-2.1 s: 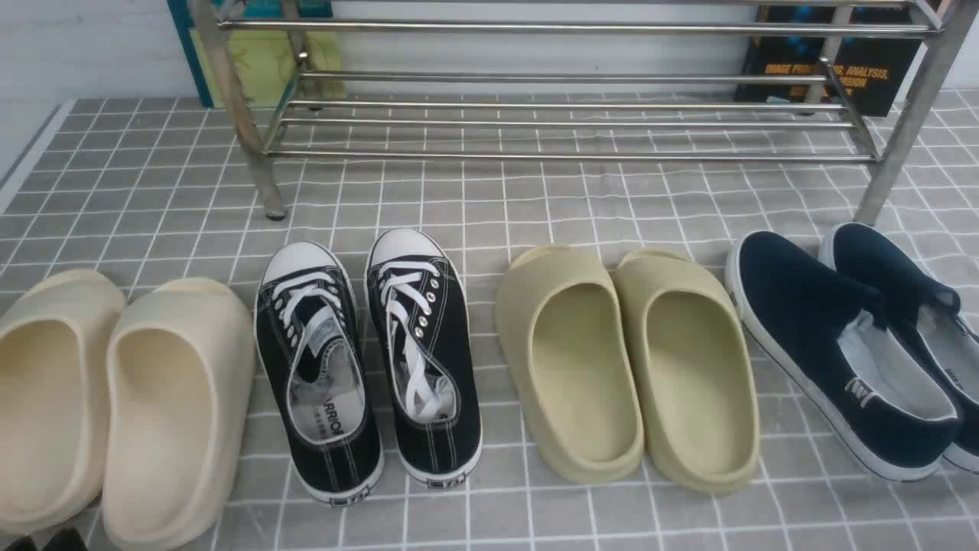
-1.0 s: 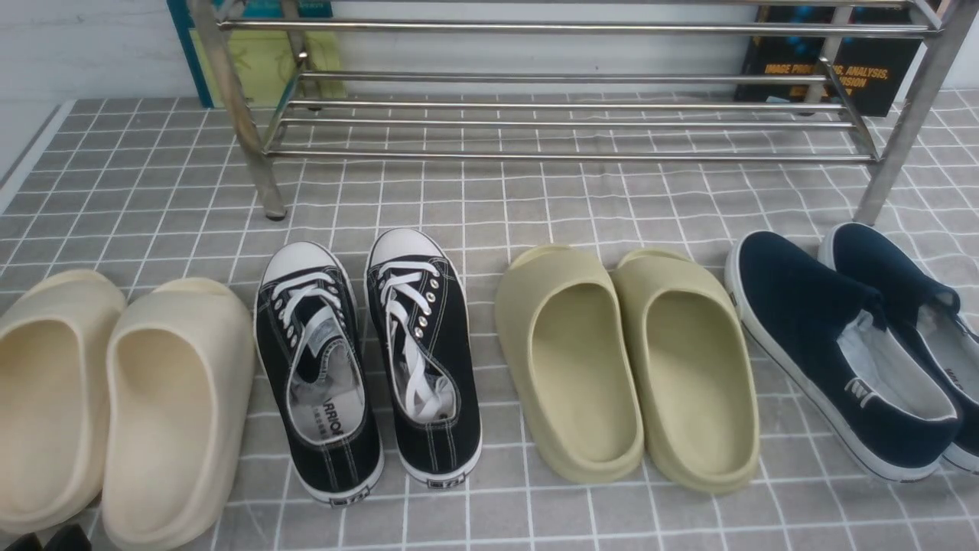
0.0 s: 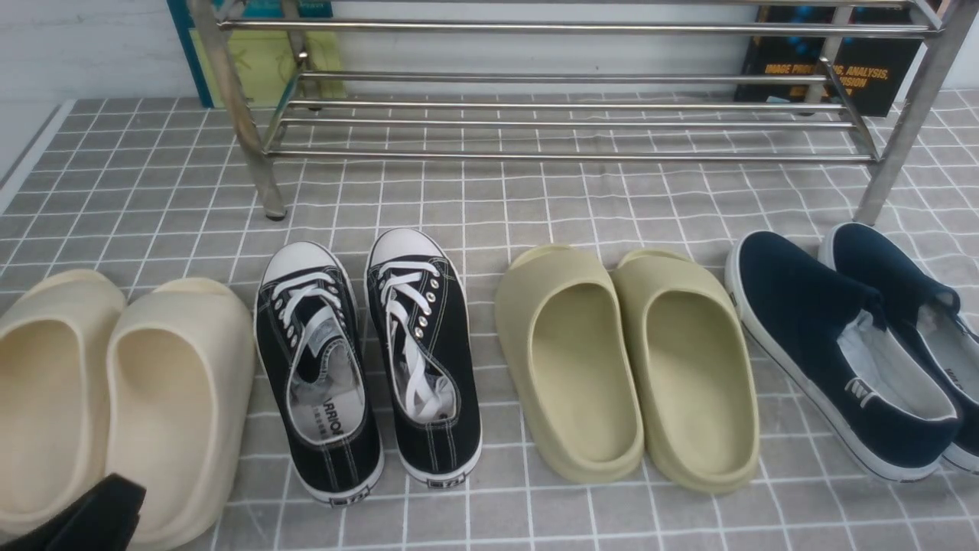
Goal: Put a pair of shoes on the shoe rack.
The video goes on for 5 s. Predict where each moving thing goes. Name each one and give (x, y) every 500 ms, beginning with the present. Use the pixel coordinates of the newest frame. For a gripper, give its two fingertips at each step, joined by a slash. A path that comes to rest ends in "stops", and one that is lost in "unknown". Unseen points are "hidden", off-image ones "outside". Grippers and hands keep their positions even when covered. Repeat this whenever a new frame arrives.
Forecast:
black lace-up canvas sneaker: (318, 372) (318, 372) (318, 372) (318, 372) (318, 372) (312, 380) (327, 290) (355, 174) (369, 117) stops
robot's left gripper: (115, 519)/(121, 496) (115, 487)/(104, 461) outside (128, 420)/(141, 419) (231, 424)/(296, 414) (288, 445)/(300, 443) (249, 322)/(249, 322) (292, 197)/(292, 197) (343, 130)/(343, 130) (340, 124)/(342, 123) (279, 71)/(317, 64)

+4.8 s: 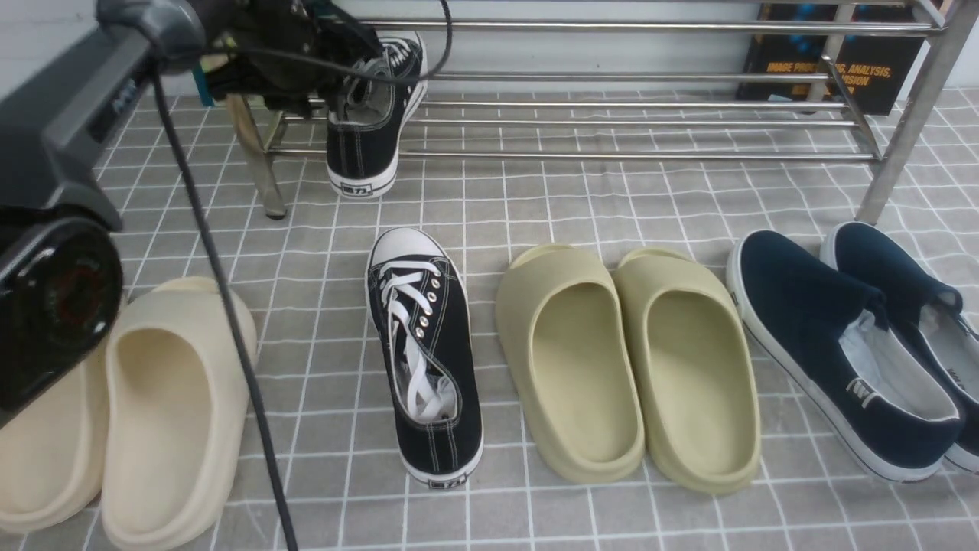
black lace-up canvas sneaker: (425, 357) (425, 357) (425, 357) (425, 357) (432, 307) (442, 223) (454, 159) (467, 124) stops
robot's left gripper: (319, 110)/(342, 103) (268, 22)/(312, 12) (329, 377)/(375, 377) (392, 416)/(422, 414) (392, 393)/(392, 393) (417, 250)/(417, 250) (434, 173)/(434, 173) (447, 143)/(447, 143) (438, 128)/(449, 125) (349, 25)/(379, 21) outside

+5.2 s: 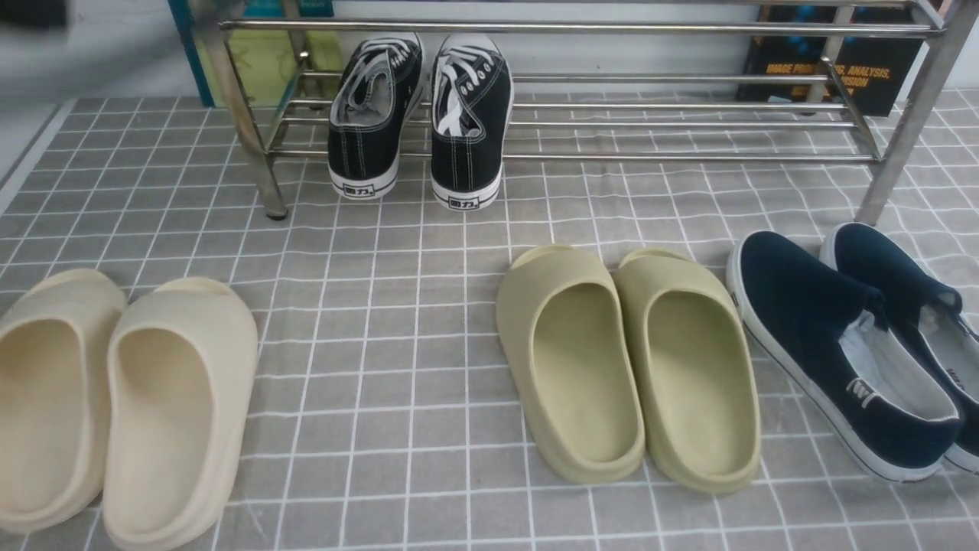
robot's left gripper: (45, 24)/(52, 24) outside outside outside (10, 359)/(10, 359) (8, 332)/(8, 332) (85, 332)/(85, 332) (84, 386)/(84, 386) (11, 501)/(11, 501) outside outside

